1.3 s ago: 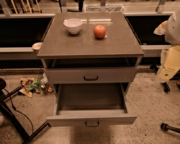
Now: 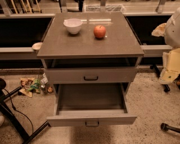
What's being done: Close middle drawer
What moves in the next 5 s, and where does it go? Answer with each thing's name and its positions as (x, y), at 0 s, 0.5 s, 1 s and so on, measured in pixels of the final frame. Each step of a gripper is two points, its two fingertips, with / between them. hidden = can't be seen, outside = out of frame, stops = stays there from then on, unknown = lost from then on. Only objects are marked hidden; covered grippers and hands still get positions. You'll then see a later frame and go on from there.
robot gripper: (152, 34)/(161, 82) (146, 52)/(158, 96) (144, 58)/(157, 101) (138, 66)/(150, 108) (130, 82)/(141, 120) (127, 88)/(137, 125) (120, 96)/(130, 132) (117, 106)/(128, 141) (116, 116)/(124, 143) (116, 126)/(120, 141) (116, 130)/(118, 141)

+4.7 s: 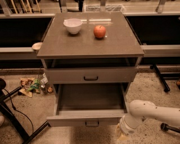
gray drawer with black handle: (91, 105) (91, 105) (91, 105) (91, 104) (91, 102) (91, 100) (91, 96) (91, 93) (91, 91) stops
robot gripper: (116, 130)/(118, 140) (116, 129)/(118, 139) (115, 126)/(117, 133) (115, 122)/(117, 128) (114, 119)/(116, 123) (113, 113)/(117, 124) (113, 105)/(118, 124) (113, 99)/(117, 121) (112, 102)/(113, 110) (112, 98)/(114, 108) (113, 95)/(117, 111)

